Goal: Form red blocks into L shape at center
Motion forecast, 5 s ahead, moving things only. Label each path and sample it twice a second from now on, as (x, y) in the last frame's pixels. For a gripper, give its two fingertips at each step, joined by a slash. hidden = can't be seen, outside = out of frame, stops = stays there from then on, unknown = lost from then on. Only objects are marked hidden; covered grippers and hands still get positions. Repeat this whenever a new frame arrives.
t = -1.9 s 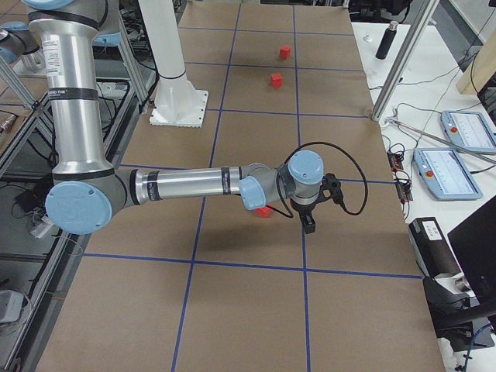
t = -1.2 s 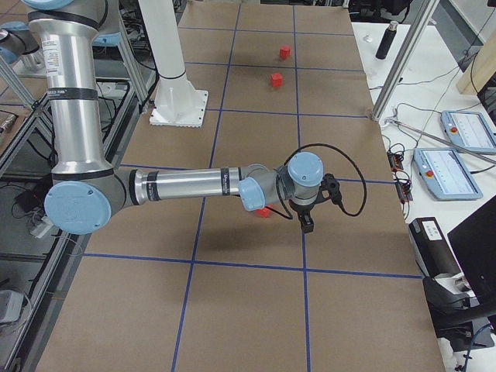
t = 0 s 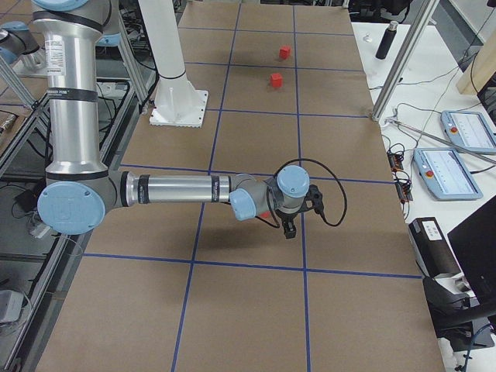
red block: (263, 208) (263, 208) (263, 208) (263, 208) (263, 208) (263, 208) (263, 208) (267, 185) (271, 157) (275, 129) (273, 105)
robot's left gripper: outside/(280, 3) (280, 1)/(280, 7) (280, 1)/(280, 8) (280, 1)/(280, 7) (280, 1)/(280, 7) (280, 1)/(280, 7) (280, 1)/(280, 7) (280, 1)/(280, 7) (280, 1)/(280, 8) (279, 4)/(279, 10) (276, 6)/(278, 11)
robot's right gripper: (281, 209)/(287, 233) (273, 195)/(282, 216) (264, 186)/(275, 203) (261, 188)/(273, 202) (265, 191)/(276, 202) (265, 193)/(277, 205) (260, 195)/(272, 206) (257, 198)/(267, 208) (270, 172)/(276, 182) (277, 123)/(277, 133) (275, 100)/(274, 108)

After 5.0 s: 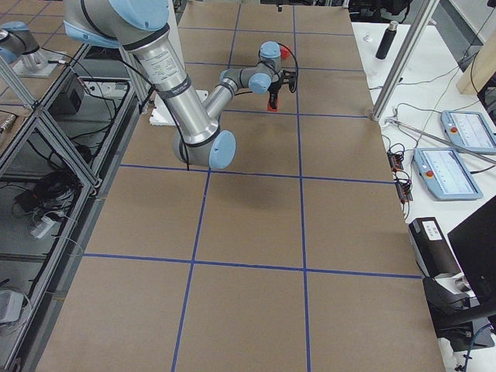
robot's left gripper: (276, 6)/(278, 11) (276, 7)/(277, 12) (276, 7)/(277, 12) (276, 7)/(277, 12) (276, 10)/(277, 15) (277, 29)/(281, 34) (271, 55)/(275, 62) (272, 67)/(277, 75) (270, 72)/(275, 80) (270, 74)/(275, 81) (272, 76)/(275, 81)
robot's right gripper: (275, 100)/(274, 109) (274, 99)/(272, 107) (271, 103)/(270, 110) (271, 105)/(269, 112) (270, 102)/(269, 111) (272, 98)/(271, 111) (273, 115)/(274, 129) (273, 121)/(274, 136) (273, 122)/(274, 137) stops

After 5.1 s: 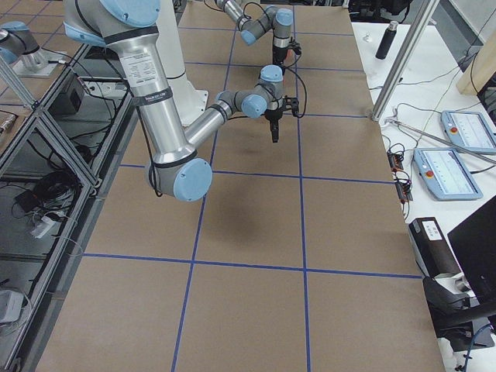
robot's left gripper: (274, 76)/(277, 81) (286, 85)/(288, 90) (288, 99)/(289, 105) (283, 104)/(283, 110) (281, 105)/(281, 111) (279, 104)/(279, 110) (277, 104)/(276, 111) stops
robot's right gripper: (273, 128)/(275, 142) (275, 142)/(279, 157) stops

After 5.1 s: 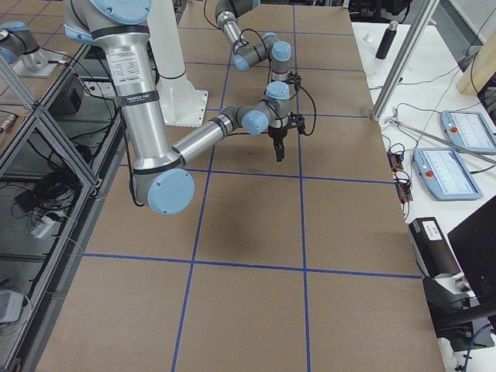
robot's left gripper: (275, 105)/(275, 112) (274, 105)/(274, 112) (275, 101)/(274, 112) (278, 92)/(278, 102) (277, 66)/(276, 75) (287, 40)/(283, 48) (292, 35)/(284, 42) (288, 40)/(280, 46) (289, 42)/(281, 48) stops

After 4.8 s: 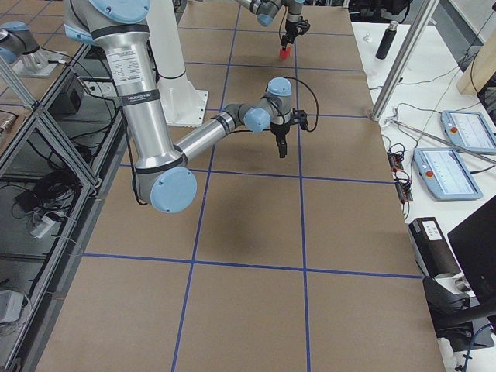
red block: (284, 52) (284, 52) (286, 53) (286, 59) (285, 66) (285, 72) hidden hidden hidden hidden hidden
robot's left gripper: (289, 44)/(281, 50) (287, 46)/(280, 52) (287, 49)/(282, 53) (290, 50)/(288, 54) (289, 58)/(290, 62) (280, 75)/(286, 79) (278, 87)/(286, 91) (279, 95)/(288, 96) stops

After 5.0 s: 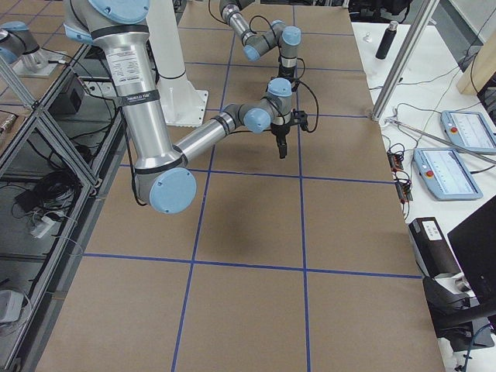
robot's left gripper: (276, 97)/(286, 98) (276, 96)/(285, 97) (275, 97)/(285, 98) (275, 97)/(284, 98) (274, 98)/(284, 99) (273, 98)/(283, 99) (272, 99)/(282, 100) (272, 99)/(281, 100) (266, 99)/(283, 100) (264, 96)/(280, 99) (263, 92)/(279, 95)

